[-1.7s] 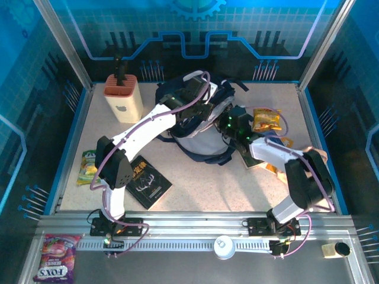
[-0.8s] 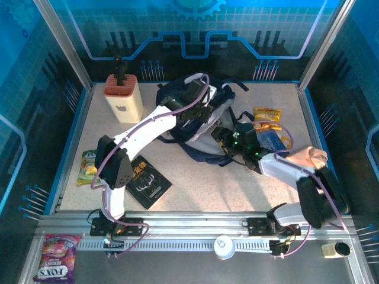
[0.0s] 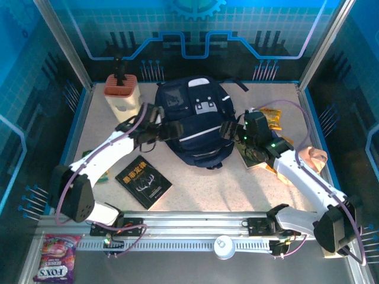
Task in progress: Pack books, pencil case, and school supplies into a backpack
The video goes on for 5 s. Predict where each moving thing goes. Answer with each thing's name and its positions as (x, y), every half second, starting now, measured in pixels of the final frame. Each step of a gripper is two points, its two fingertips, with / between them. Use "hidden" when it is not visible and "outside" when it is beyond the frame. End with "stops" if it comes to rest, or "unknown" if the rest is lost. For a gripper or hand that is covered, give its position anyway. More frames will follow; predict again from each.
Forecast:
black book with gold title: (144, 182) (144, 182) (147, 177) (150, 173) (150, 173) (150, 173) (150, 173) (153, 170) (155, 168) (158, 165) (157, 165)
left gripper: (182, 128)/(181, 133) (162, 147)/(157, 154) (164, 142)/(151, 155) (158, 142)/(142, 162) (140, 153)/(128, 175) (139, 159)/(130, 176) (140, 159)/(130, 176) (142, 159)/(133, 174) (144, 159)/(136, 171) (147, 157)/(140, 169) (147, 162)/(145, 165)
right gripper: (221, 128)/(223, 134) (209, 128)/(210, 134) (197, 130)/(198, 136) (176, 141)/(177, 146) (150, 155)/(152, 160) (154, 159)/(156, 163) (154, 159)/(156, 163) (157, 157)/(159, 161) (160, 155)/(162, 159) stops

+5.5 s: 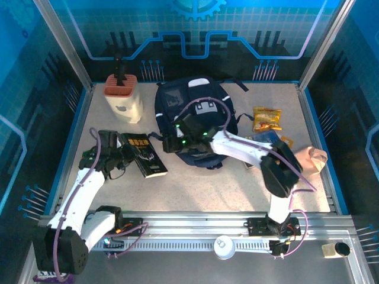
black book with gold title: (144, 155) (155, 125) (172, 111) (179, 106) (179, 105) (187, 112) (226, 110) (235, 116) (245, 121) (252, 125) (255, 127)
left gripper: (134, 154)/(132, 157) (145, 129)/(143, 132) (164, 114)/(162, 118) (171, 110)/(170, 113) (172, 109)/(170, 114) (165, 111)/(166, 124) (197, 121)/(196, 126) (204, 131)/(202, 135) (211, 141)/(208, 144) (215, 147)/(211, 149) (212, 144)/(209, 146)
right gripper: (163, 143)/(165, 149) (190, 127)/(199, 136) (193, 121)/(200, 136) (189, 116)/(192, 131) (192, 114)/(194, 125) (197, 118)/(198, 122) (233, 119)/(234, 123) (242, 124)/(243, 128) (251, 129)/(251, 134) (257, 133)/(257, 137) (258, 134)/(259, 139)

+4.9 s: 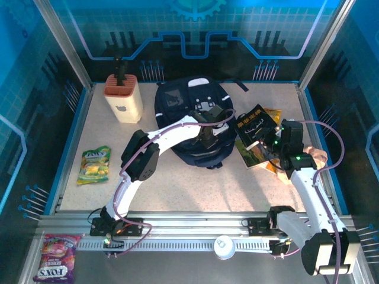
navy blue backpack: (195, 121) (196, 121) (196, 121) (197, 121) (199, 122) (200, 123) (197, 124) (188, 127) (181, 129) stops
black book with gold title: (255, 127) (254, 127) (252, 128) (240, 126) (220, 123) (200, 120) (194, 118) hidden hidden hidden hidden
left gripper: (213, 146)/(210, 147) (212, 138)/(209, 140) (211, 131)/(208, 133) (210, 127)/(207, 129) (208, 126)/(206, 128) (207, 124)/(205, 126) (204, 125)/(201, 126) (196, 128)/(194, 131) (192, 130)/(190, 135) (196, 130)/(195, 136) (201, 131)/(200, 137)
right gripper: (259, 134)/(259, 138) (257, 135)/(258, 139) (256, 136)/(256, 140) (244, 134)/(245, 138) (226, 130)/(227, 134) (208, 127)/(208, 131) (206, 125)/(208, 133) (220, 130)/(223, 140) (236, 133)/(238, 138) (234, 126)/(241, 135) (229, 132)/(242, 145)

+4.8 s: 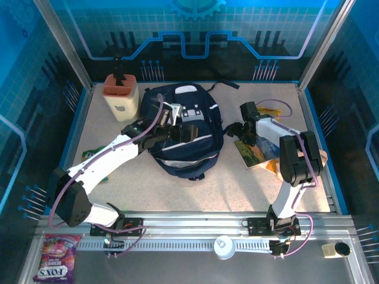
blue and green landscape book: (262, 149) (254, 155) (249, 160) (249, 160) (248, 160) (248, 159) (247, 159) (247, 157) (246, 153) (243, 152) (228, 140)
left gripper: (197, 131)/(196, 137) (208, 131)/(206, 137) (222, 134)/(219, 140) (240, 148)/(232, 154) (243, 154)/(233, 159) (240, 156)/(230, 160) (241, 156)/(230, 159) (237, 150)/(229, 157) (238, 145)/(234, 151) (234, 145)/(232, 150) (220, 137)/(218, 141)
right gripper: (228, 128)/(242, 143) (231, 137)/(243, 149) (239, 146)/(249, 156) (253, 157)/(257, 164) (254, 161)/(255, 166) (253, 161)/(255, 166) (252, 161)/(253, 166) (252, 160)/(253, 164) (249, 157)/(251, 162) (247, 155)/(251, 163) (244, 147)/(254, 162)

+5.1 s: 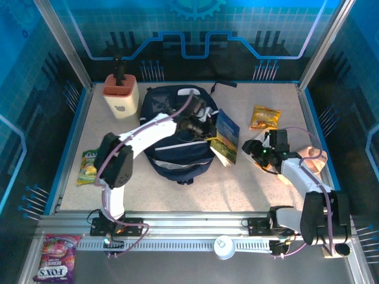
blue and green landscape book: (224, 137) (195, 121) (186, 116) (185, 114) (192, 115) (212, 116) (231, 119) (238, 125) (239, 125) (241, 125) (246, 127)
left gripper: (216, 134)/(215, 138) (186, 125)/(184, 129) (181, 122)/(179, 126) (181, 121)/(179, 125) (183, 121)/(180, 127) (194, 128)/(189, 137) (202, 147)/(198, 152) (198, 160)/(193, 163) (194, 160)/(190, 162) (194, 155)/(191, 157) (195, 147)/(192, 149)
right gripper: (244, 146)/(255, 162) (219, 135)/(227, 149) (200, 129)/(203, 144) (194, 124)/(194, 135) (202, 125)/(203, 131) (222, 126)/(223, 130) (239, 129)/(240, 133) (245, 134)/(246, 138) (245, 134)/(246, 138) (247, 134)/(248, 138) (251, 137)/(252, 141)

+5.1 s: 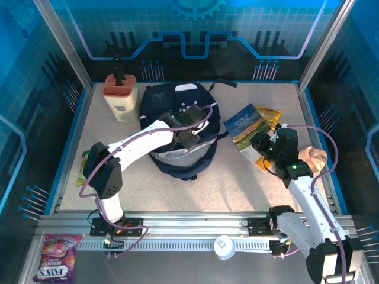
blue and green landscape book: (247, 127) (240, 133) (204, 135) hidden hidden hidden hidden hidden hidden hidden hidden
white and orange notebook: (266, 150) (266, 150) (266, 150) (266, 150) (266, 150) (266, 150) (266, 150) (266, 150) (262, 151) (258, 154) (255, 158)
left gripper: (195, 145)/(192, 147) (202, 131)/(199, 133) (204, 130)/(201, 131) (204, 129)/(201, 131) (203, 130)/(200, 131) (194, 131)/(191, 134) (192, 135)/(189, 139) (196, 133)/(194, 138) (198, 134)/(197, 139) (213, 138)/(210, 143) (232, 142)/(228, 148)
right gripper: (252, 138)/(253, 142) (248, 141)/(249, 146) (217, 139)/(219, 143) (200, 133)/(201, 137) (192, 131)/(194, 140) (219, 135)/(221, 142) (240, 133)/(243, 138) (236, 131)/(248, 142) (231, 136)/(248, 147) (237, 142)/(251, 153) (245, 149)/(256, 158)

